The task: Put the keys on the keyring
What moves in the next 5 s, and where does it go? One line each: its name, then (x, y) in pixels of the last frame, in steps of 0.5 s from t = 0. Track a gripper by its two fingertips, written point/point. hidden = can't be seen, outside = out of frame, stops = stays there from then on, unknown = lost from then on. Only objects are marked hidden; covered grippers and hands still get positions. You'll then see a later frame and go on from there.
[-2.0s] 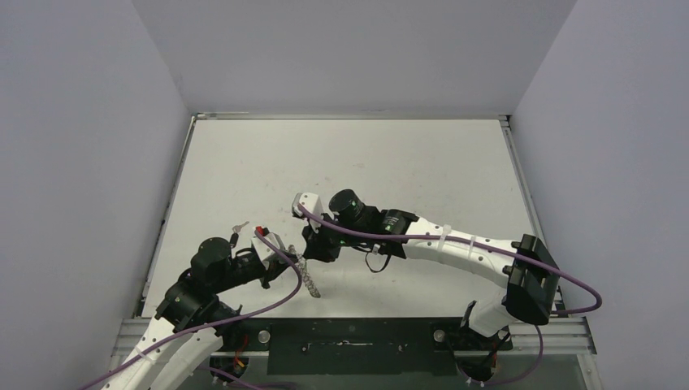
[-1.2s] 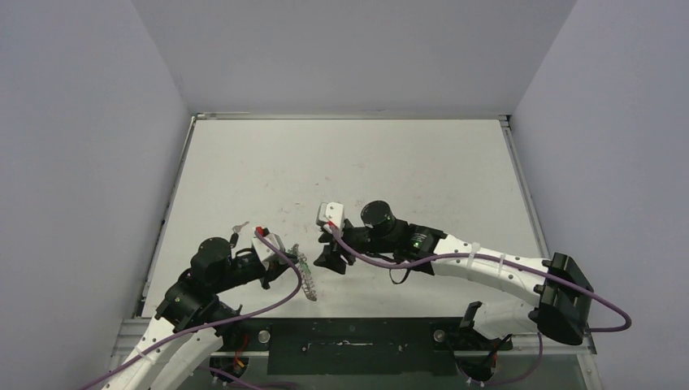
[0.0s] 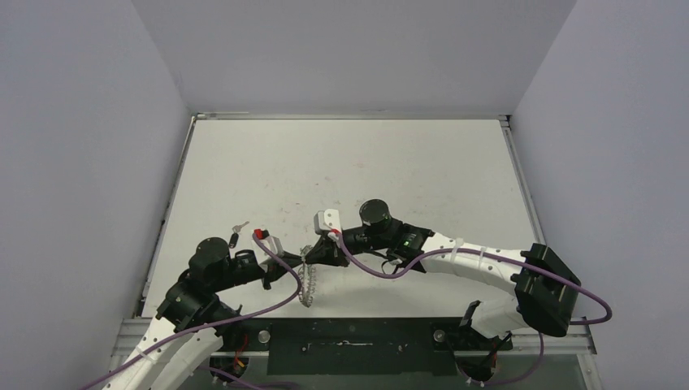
large metal keyring with green tags: (307, 277) (326, 279) (342, 280) (346, 279) (348, 280) (348, 280) (348, 280) (350, 276) stops
robot's left gripper: (303, 260)/(303, 260) (304, 249)/(308, 259) (330, 254)/(332, 261) (346, 260)/(346, 262) (349, 264)/(349, 267) (349, 264)/(349, 264) (349, 261)/(349, 264) (350, 260)/(350, 260) (346, 258)/(346, 258) stops
robot's right gripper: (305, 261)/(305, 261) (328, 261)/(328, 261) (347, 264)/(347, 264) (348, 264)/(348, 264) (348, 265)/(348, 265) (348, 264)/(348, 264) (348, 264)/(348, 264) (347, 262)/(348, 251) (352, 256)/(352, 241) (345, 257)/(344, 245) (343, 255)/(343, 255)

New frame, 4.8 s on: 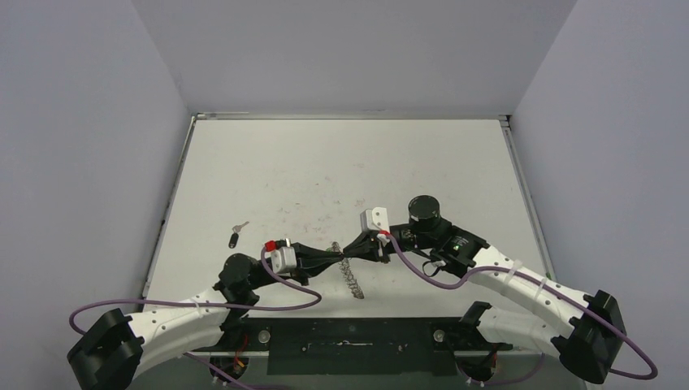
robot's left gripper: (343, 255)/(343, 255) (336, 250)/(339, 261) (335, 246)/(339, 259) (345, 254)/(346, 261) (351, 258)/(351, 258) (347, 257)/(347, 257) (339, 255)/(339, 255) (340, 255)/(340, 255) (340, 255)/(340, 255) (336, 253)/(337, 257) (334, 244)/(338, 259)
robot's right gripper: (343, 254)/(343, 254) (346, 254)/(346, 254) (349, 254)/(349, 254) (349, 258)/(349, 258) (349, 260)/(349, 260) (347, 259)/(349, 243) (352, 259)/(353, 239) (340, 254)/(340, 244) (339, 253)/(339, 253) (343, 254)/(343, 254) (346, 253)/(346, 253)

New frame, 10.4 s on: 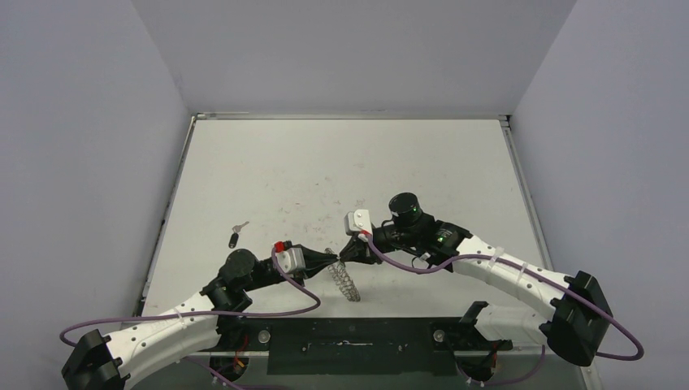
robot's right gripper: (340, 258)/(339, 257) (345, 257)/(345, 257) (346, 259)/(346, 259) (346, 262)/(346, 262) (345, 263)/(345, 263) (346, 263)/(346, 263) (346, 255)/(348, 241) (348, 263)/(347, 249) (340, 262)/(339, 255) (340, 262)/(340, 262) (343, 257)/(343, 257)

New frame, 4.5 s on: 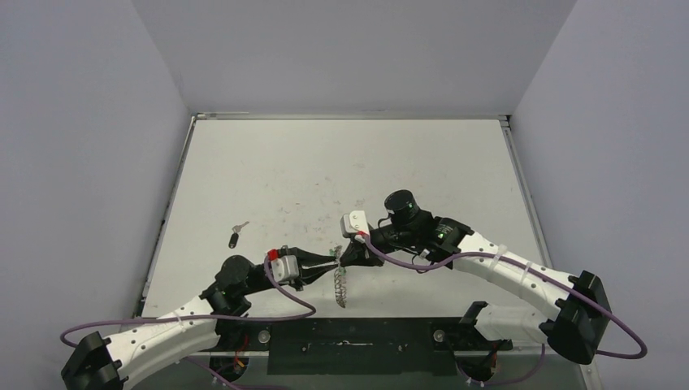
robot's right gripper: (340, 262)/(340, 262) (343, 257)/(343, 257) (342, 263)/(342, 263) (342, 264)/(342, 264) (343, 265)/(343, 265) (339, 263)/(340, 259) (345, 257)/(345, 247) (342, 260)/(342, 255) (342, 258)/(342, 258) (341, 259)/(341, 259) (344, 263)/(343, 253)

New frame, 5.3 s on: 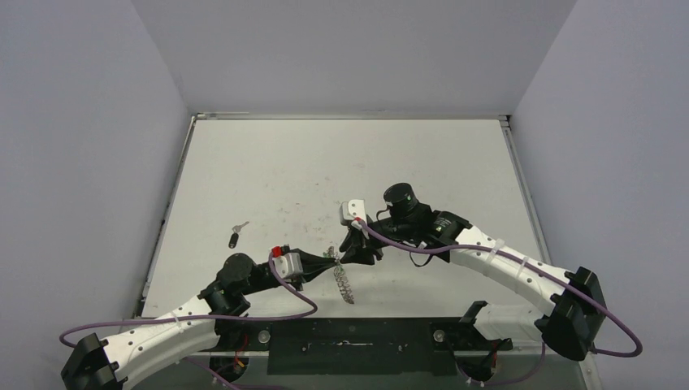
robot's left gripper: (337, 261)/(337, 261) (337, 261)/(337, 261) (337, 261)/(337, 261) (337, 261)/(337, 261) (337, 261)/(337, 261) (332, 256)/(333, 260) (326, 250)/(330, 262) (334, 250)/(338, 262) (339, 252)/(341, 258) (343, 258)/(343, 258) (341, 259)/(341, 259)

